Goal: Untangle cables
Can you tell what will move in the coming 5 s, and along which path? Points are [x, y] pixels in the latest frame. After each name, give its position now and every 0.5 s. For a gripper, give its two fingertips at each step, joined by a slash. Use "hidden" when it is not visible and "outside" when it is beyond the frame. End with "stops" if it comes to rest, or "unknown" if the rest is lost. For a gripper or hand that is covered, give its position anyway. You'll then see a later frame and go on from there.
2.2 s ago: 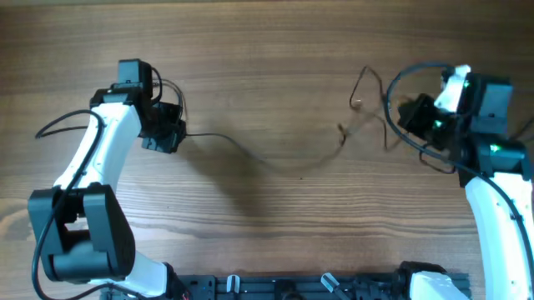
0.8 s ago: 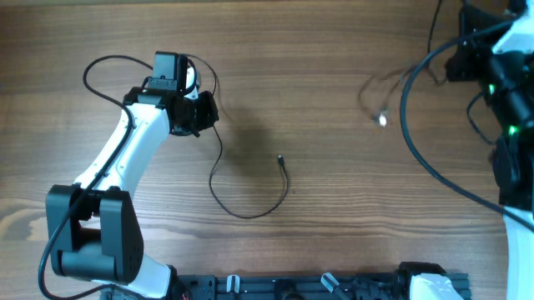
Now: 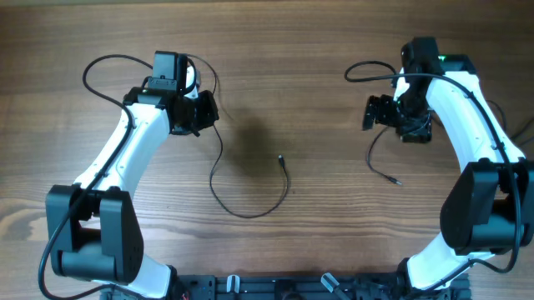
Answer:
thin black cable: [397, 137] [414, 138] [421, 140] [421, 140] [422, 142] [423, 144] [407, 146] [364, 117] [341, 88] [334, 99] [354, 93]
robot's right gripper: [365, 128]/[403, 139] [428, 106]/[458, 131] [418, 105]/[453, 118] [394, 106]/[394, 106] [413, 123]/[437, 116] [416, 104]/[450, 119] [432, 121]/[450, 129] [363, 34]/[363, 34] [330, 94]/[330, 94] [304, 123]/[333, 113] [297, 121]/[314, 106]

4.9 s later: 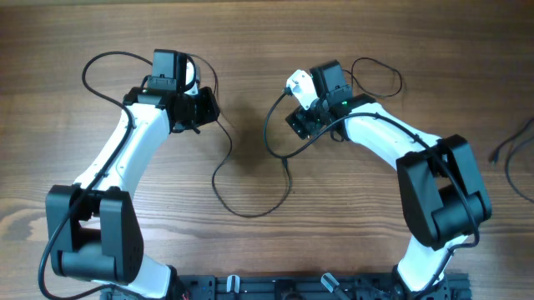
black cable: [225, 140] [225, 140] [223, 139] [221, 138] [220, 137] [220, 137] [332, 124] [323, 107] [307, 150] [304, 174] [304, 175]
thin black cable: [355, 93] [366, 89] [436, 76] [493, 65] stops
robot's left gripper: [212, 113]/[219, 111] [212, 114]/[219, 111] [210, 114]/[220, 111] [207, 116]/[224, 109] [147, 103]/[180, 82] [95, 148]/[117, 110] stops
robot's right gripper: [291, 121]/[316, 97] [329, 101]/[329, 101] [518, 25]/[518, 25] [490, 56]/[532, 67] [312, 74]/[345, 74] [191, 158]/[208, 138] [350, 86]/[350, 86] [308, 52]/[308, 52] [317, 79]/[326, 76] [309, 121]/[350, 114] [281, 187]/[306, 178]

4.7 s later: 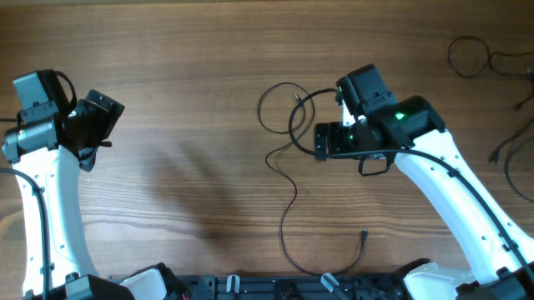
black cable: [304, 175] [304, 175] [278, 117] [300, 98] [313, 102] [292, 124] [288, 129] [275, 141] [272, 143] [278, 169] [290, 178]
robot's right gripper: [316, 147]/[359, 146] [283, 183]/[296, 178] [301, 105]/[302, 105] [312, 57]/[313, 57] [337, 77]/[338, 77] [298, 125]/[332, 112] [306, 141]/[307, 141] [294, 154]/[324, 138] [306, 163]/[337, 173] [315, 187]/[316, 187] [346, 200]/[346, 200]

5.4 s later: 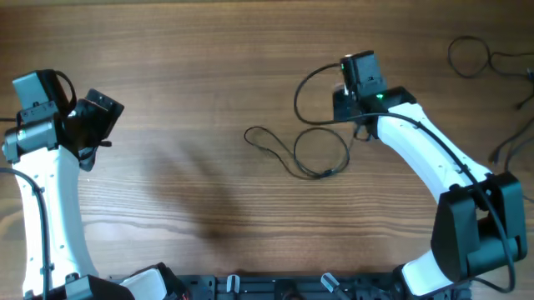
black cable: [310, 152] [307, 155] [302, 150] [346, 79] [402, 27] [392, 40] [403, 48] [371, 52] stops
robot's right gripper: [346, 104]/[357, 103] [279, 174]/[301, 148] [289, 174]/[291, 173] [334, 98]/[334, 98] [393, 43]/[393, 43] [365, 56]/[366, 56] [379, 60]/[379, 60] [355, 67]/[378, 45] [372, 60]/[418, 48] [435, 186]/[498, 183] [437, 172]/[491, 180]

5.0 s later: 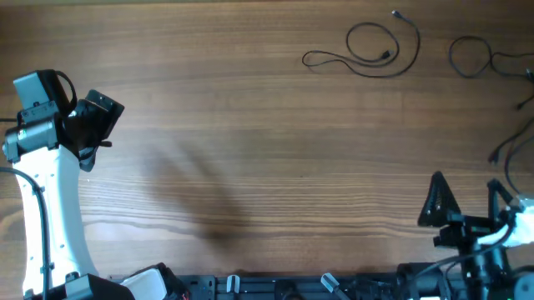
robot's left gripper: [94, 149]/[117, 110] [94, 148]/[117, 110] [94, 149]/[117, 110] [94, 149]/[117, 110] [94, 149]/[117, 110] [128, 116]/[159, 91] [140, 174]/[189, 177] [144, 208]/[191, 209] [128, 223]/[177, 223] [126, 227]/[175, 225] [131, 189]/[181, 194]
robot's right gripper: [437, 172]/[491, 180] [418, 155]/[469, 160] [392, 149]/[437, 150] [382, 154]/[428, 151] stops

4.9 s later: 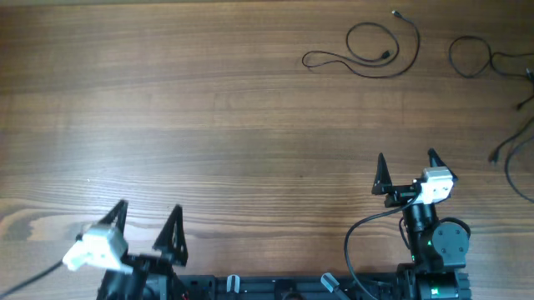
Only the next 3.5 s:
robot's left gripper: [126, 202]/[177, 207] [152, 160]/[196, 169] [160, 153]/[202, 162] [162, 156]/[206, 167] stops

